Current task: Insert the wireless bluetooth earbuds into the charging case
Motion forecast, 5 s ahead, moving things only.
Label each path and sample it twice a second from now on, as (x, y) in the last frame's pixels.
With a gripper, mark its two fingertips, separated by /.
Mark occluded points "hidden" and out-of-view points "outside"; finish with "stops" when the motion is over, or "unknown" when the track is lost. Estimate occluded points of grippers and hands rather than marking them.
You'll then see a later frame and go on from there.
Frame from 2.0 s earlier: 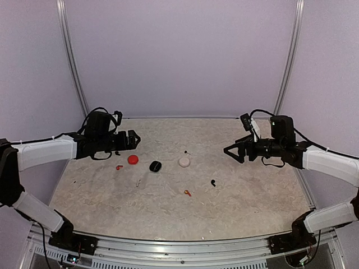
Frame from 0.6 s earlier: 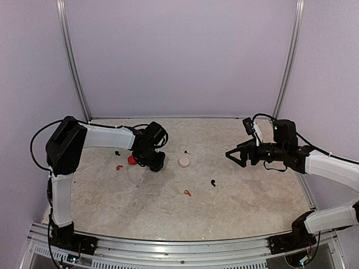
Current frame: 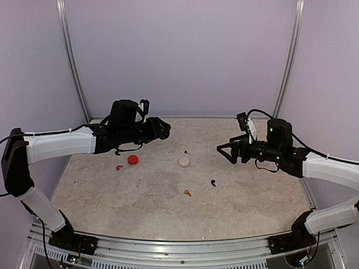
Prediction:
black charging case: (164, 132) (170, 118) (173, 117) (175, 116) (177, 117) (181, 118) (193, 117) (202, 140) (202, 158) (200, 168) (198, 171)
robot's left gripper: (161, 132)/(169, 128) (167, 117)/(172, 109) (171, 116)/(175, 107) (171, 116)/(175, 107) (174, 118)/(177, 109) (175, 121)/(179, 109) (158, 111)/(169, 99) (167, 123)/(176, 140) (189, 160)/(190, 177) (195, 165)/(195, 176) (197, 168)/(197, 175)
robot's right gripper: (218, 148)/(230, 141) (189, 136)/(205, 127) (173, 132)/(190, 122) (172, 127)/(186, 119) (171, 124)/(181, 118) (175, 121)/(181, 118) (189, 114)/(195, 110) (203, 147)/(205, 141) (199, 174)/(200, 167) (198, 180)/(198, 173) (198, 180)/(198, 173)

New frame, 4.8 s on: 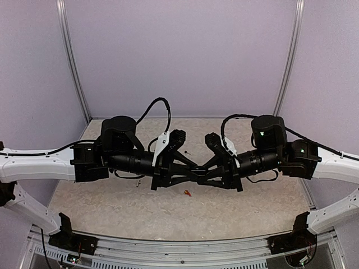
black charging case: (199, 173) (198, 168) (197, 154) (200, 155) stops
robot's left gripper: (196, 168)/(197, 176) (193, 159)/(194, 166) (194, 148)/(194, 155) (196, 150)/(196, 157) (197, 152)/(198, 159) (197, 152)/(198, 159) (197, 152)/(197, 159) (196, 146)/(198, 157) (191, 139)/(194, 150) (184, 131)/(188, 143) (192, 138)/(195, 151)
robot's right gripper: (198, 180)/(198, 173) (205, 175)/(206, 158) (200, 175)/(199, 159) (200, 172)/(199, 159) (200, 168)/(199, 159) (200, 168)/(199, 159) (200, 166)/(200, 159) (200, 165)/(200, 158) (200, 165)/(200, 158) (200, 168)/(200, 161) (201, 168)/(201, 161)

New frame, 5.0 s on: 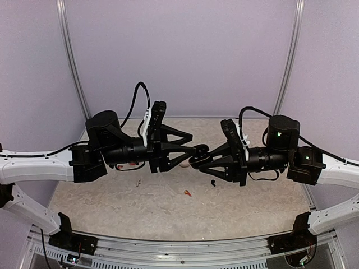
black charging case: (200, 156) (209, 153) (220, 146) (233, 139) (241, 137) (242, 138) (241, 139) (239, 140) (234, 142) (230, 144) (230, 144)
black earbud: (213, 183) (213, 183) (213, 183) (213, 183) (213, 183) (213, 183) (214, 183) (204, 188) (185, 197) (169, 209) (167, 215)
robot's left gripper: (191, 137)/(195, 150) (187, 132)/(192, 144) (155, 119)/(162, 125) (184, 154)/(190, 159) (207, 174)/(212, 179) (211, 179)/(215, 183) (214, 181)/(216, 183) (200, 180)/(201, 181) (173, 172)/(175, 174) (169, 204)/(171, 206) (167, 208)/(170, 215)
robot's right gripper: (200, 168)/(200, 161) (206, 165)/(206, 159) (220, 154)/(221, 149) (231, 146)/(233, 143) (240, 143)/(242, 140) (240, 146)/(242, 143) (240, 146)/(242, 143) (236, 148)/(238, 145) (231, 151)/(233, 148) stops

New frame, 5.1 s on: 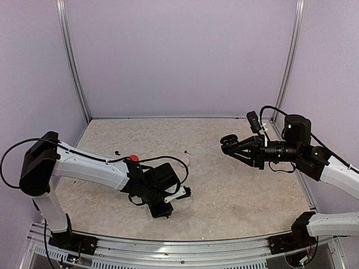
black charging case: (230, 144) (230, 144) (231, 144) (232, 144) (233, 143) (233, 143) (233, 143) (232, 143) (230, 142) (221, 145) (211, 149)
black earbud: (167, 215) (168, 214) (168, 214) (168, 214) (167, 214) (165, 214) (165, 211) (167, 189) (163, 148) (172, 129) (194, 141)
robot's left gripper: (166, 207)/(169, 215) (171, 193)/(177, 198) (162, 206)/(169, 206) (163, 208)/(171, 208) (163, 212)/(169, 212) (163, 212)/(170, 212) (164, 213)/(168, 213) (167, 188)/(171, 188) (156, 134)/(159, 134) (165, 117)/(168, 120) (199, 139)/(202, 144)
robot's right gripper: (230, 152)/(231, 149) (230, 152)/(231, 149) (231, 151)/(232, 148) (232, 150)/(233, 147) (233, 151)/(234, 148) (233, 151)/(234, 148) (233, 151)/(234, 148) (232, 151)/(233, 148) (231, 150)/(231, 146) (223, 154)/(222, 149) (207, 162)/(206, 156)

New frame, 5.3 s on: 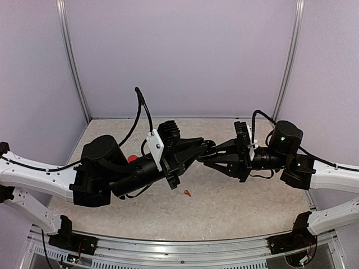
black charging case: (206, 151) (208, 154) (212, 154) (210, 157) (207, 161) (207, 154) (207, 149) (205, 150) (204, 151) stops
black earbud: (205, 147) (205, 147) (205, 150) (204, 155) (202, 160) (205, 161) (208, 159) hidden hidden hidden hidden
robot's left gripper: (203, 141)/(206, 146) (203, 139)/(206, 144) (202, 144)/(205, 149) (199, 152)/(202, 158) (199, 155)/(202, 161) (203, 157)/(206, 163) (206, 155)/(209, 161) (205, 146)/(208, 151) (206, 143)/(209, 148) (210, 145)/(213, 149) (197, 141)/(200, 145)
robot's right gripper: (205, 162)/(204, 155) (203, 165)/(203, 157) (210, 165)/(210, 156) (210, 167)/(211, 157) (206, 170)/(207, 161) (206, 161)/(207, 152) (204, 161)/(205, 152) (200, 165)/(201, 156) (200, 164)/(201, 155) (199, 164)/(201, 156) (202, 164)/(205, 157)

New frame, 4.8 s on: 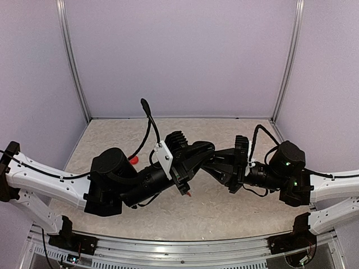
black charging case: (204, 152) (207, 155) (210, 158) (211, 158) (213, 156) (216, 154) (219, 155) (221, 155) (222, 155) (223, 154) (223, 151)
black earbud: hidden (162, 157) (158, 177) (152, 211) (150, 218) (148, 221) (148, 221) (149, 220) (150, 219) (152, 217) hidden
robot's left gripper: (209, 145)/(212, 149) (172, 138)/(175, 140) (161, 175)/(163, 176) (154, 207)/(156, 207) (147, 215)/(154, 217) (149, 218)/(158, 223) (146, 218)/(153, 223) (149, 219)/(154, 222) (149, 220)/(154, 223) (151, 219)/(154, 221) (164, 165)/(167, 167)
robot's right gripper: (200, 164)/(202, 156) (204, 167)/(207, 162) (208, 166)/(211, 161) (209, 166)/(212, 161) (211, 165)/(213, 160) (212, 164)/(215, 159) (216, 164)/(219, 158) (219, 163)/(222, 158) (220, 163)/(222, 158) (220, 163)/(223, 158) (219, 155)/(222, 150)

